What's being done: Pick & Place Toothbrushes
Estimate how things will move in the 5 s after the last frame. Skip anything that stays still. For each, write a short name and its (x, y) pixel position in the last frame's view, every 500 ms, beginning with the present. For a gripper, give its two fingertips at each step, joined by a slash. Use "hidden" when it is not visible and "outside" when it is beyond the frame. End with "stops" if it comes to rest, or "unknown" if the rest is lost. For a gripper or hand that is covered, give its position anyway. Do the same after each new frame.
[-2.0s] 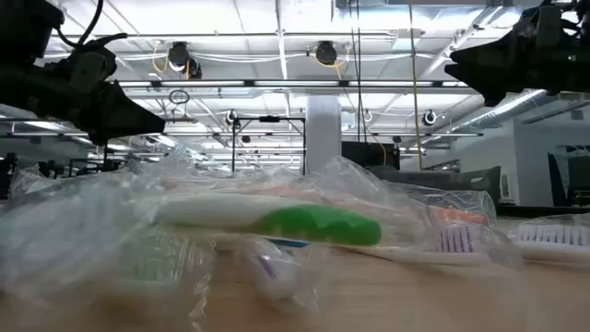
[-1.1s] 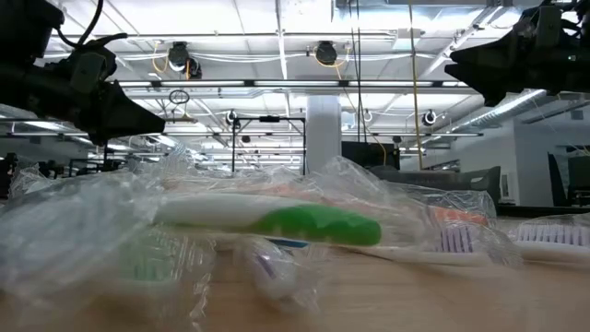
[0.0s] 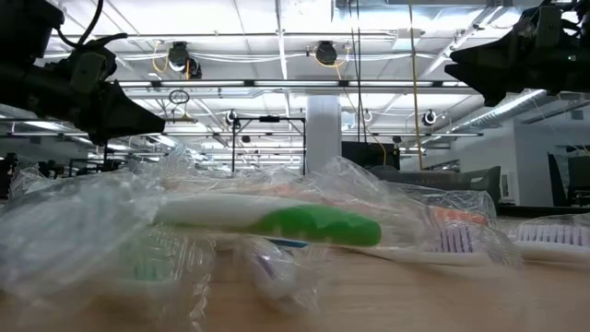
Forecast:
wrapped purple-bristled toothbrush: (498, 232) (498, 232) (498, 232) (498, 232) (498, 232) (498, 232) (494, 232) (481, 231) (493, 207) (406, 120) (346, 80)
robot's left gripper: (165, 127)/(165, 123) (165, 126)/(166, 122) (168, 111)/(169, 106) (170, 100)/(171, 94) (170, 99)/(171, 93) (170, 98)/(171, 91) (170, 95)/(171, 89) (170, 94)/(171, 87) (170, 93)/(171, 86) (171, 75)/(171, 66) (218, 57)/(219, 48)
robot's right gripper: (449, 79)/(445, 88) (451, 64)/(446, 75) (458, 37)/(453, 54) (435, 54)/(427, 75) (439, 106)/(428, 132) (450, 171)/(441, 195) (454, 219)/(443, 240) (447, 246)/(442, 256) (454, 213)/(454, 213) (392, 120)/(392, 120) (334, 72)/(334, 72)

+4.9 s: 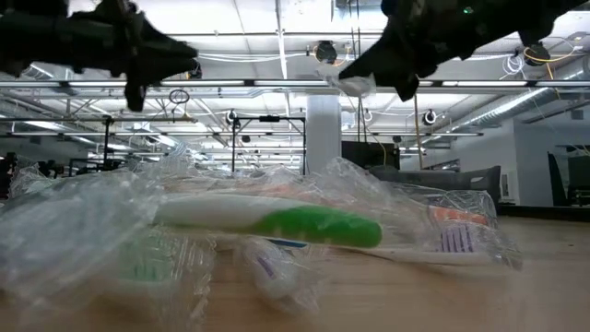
wrapped purple-bristled toothbrush: (348, 84) (335, 66) (340, 38) (341, 30) (338, 39) (334, 50) (341, 74) (366, 105) (378, 135) hidden hidden
robot's left gripper: (201, 61)/(201, 52) (295, 23)/(296, 12) (316, 30)/(323, 0) (331, 37)/(337, 9) (338, 18)/(339, 14) (335, 30)/(335, 30) (350, 55)/(350, 55) (378, 92)/(378, 92) (387, 116)/(388, 116) (383, 132)/(385, 132) (376, 140)/(385, 139)
robot's right gripper: (339, 78)/(339, 78) (328, 63)/(328, 63) (339, 35)/(339, 35) (338, 31)/(338, 31) (337, 37)/(337, 37) (340, 49)/(342, 53) (358, 73)/(358, 80) (376, 59)/(372, 67) (382, 75)/(377, 82) stops

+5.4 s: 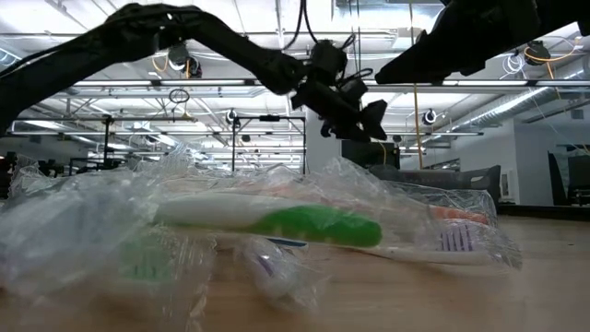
wrapped grey and white toothbrush: hidden hidden hidden hidden hidden hidden (318, 88) (303, 22) (318, 12) (323, 11) (323, 11)
robot's left gripper: (370, 137)/(385, 134) (313, 134)/(322, 132) (297, 142)/(294, 138) (297, 186)/(281, 194) (298, 208)/(281, 217) (284, 214)/(284, 214) (268, 112)/(268, 112) (275, 13)/(275, 13) (305, 23)/(305, 23) (311, 21)/(311, 21) (311, 21)/(311, 21)
robot's right gripper: (382, 75)/(377, 81) (382, 76)/(377, 82) (386, 84)/(381, 90) (388, 87)/(382, 93) (387, 87)/(383, 93) (387, 86)/(382, 93) (387, 86)/(382, 92) (363, 53)/(362, 63) outside/(349, 8) outside outside

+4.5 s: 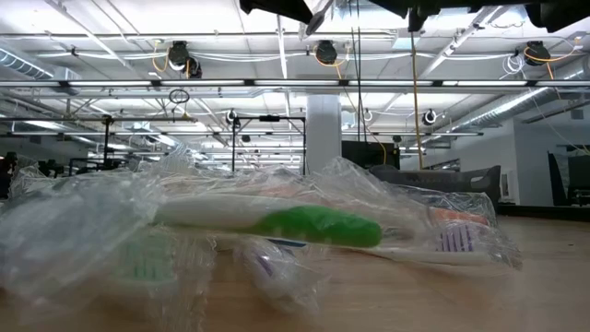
wrapped grey and white toothbrush: (323, 11) (323, 11) (336, 17) (373, 33) (389, 101) (395, 124) (401, 147) hidden hidden hidden hidden
robot's left gripper: (311, 21)/(311, 21) (311, 21)/(311, 21) (301, 30)/(306, 27) (296, 26)/(301, 21) (296, 20)/(301, 15) stops
robot's right gripper: outside outside outside (375, 47)/(375, 47) (394, 107)/(394, 107) (406, 150)/(406, 150) (411, 156)/(411, 156) (408, 157)/(410, 155) (392, 155)/(397, 152) (371, 130)/(371, 135) (439, 106)/(424, 118)

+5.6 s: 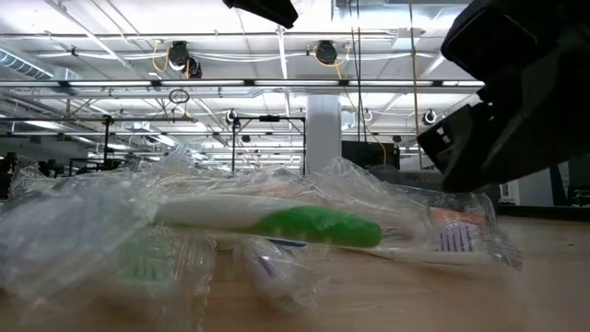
wrapped orange and white toothbrush: (369, 204) (370, 206) (360, 175) (342, 120) (326, 77) (318, 86) (313, 97) (310, 96) (300, 85) (313, 107) (316, 140)
robot's left gripper: (293, 24)/(297, 20) (288, 30)/(292, 25) (288, 30)/(292, 25) (292, 26)/(296, 21) (292, 32)/(293, 22) (291, 84)/(290, 79) (288, 108)/(288, 108) (289, 105)/(289, 105) (290, 95)/(290, 95) (310, 115)/(310, 115) (324, 134)/(324, 134)
robot's right gripper: (490, 183)/(454, 195) (475, 225)/(437, 231) (465, 245)/(463, 245) (415, 121)/(415, 121) (391, 89)/(391, 89) (381, 84)/(381, 84) (378, 79)/(378, 79) (376, 80)/(374, 82) (382, 80)/(375, 87) (408, 66)/(397, 74) (405, 67)/(396, 74)

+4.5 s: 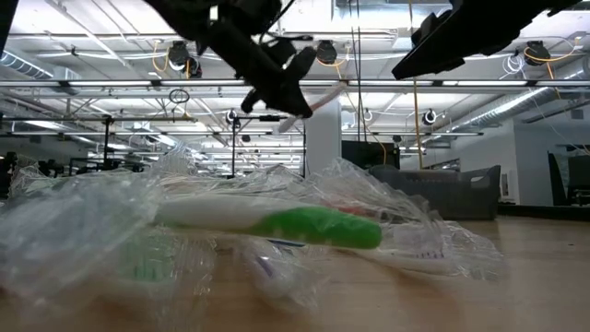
wrapped orange and white toothbrush: (313, 107) (316, 140) (318, 160) hidden hidden hidden hidden hidden hidden hidden hidden
robot's left gripper: (310, 115)/(310, 115) (324, 134)/(324, 134) (329, 157)/(329, 157) (326, 155)/(328, 154) (326, 154)/(329, 153) (326, 154)/(335, 148) (344, 154)/(353, 147) (343, 170)/(353, 162) (341, 170)/(349, 164) (324, 156)/(327, 153) (238, 161)/(238, 159)

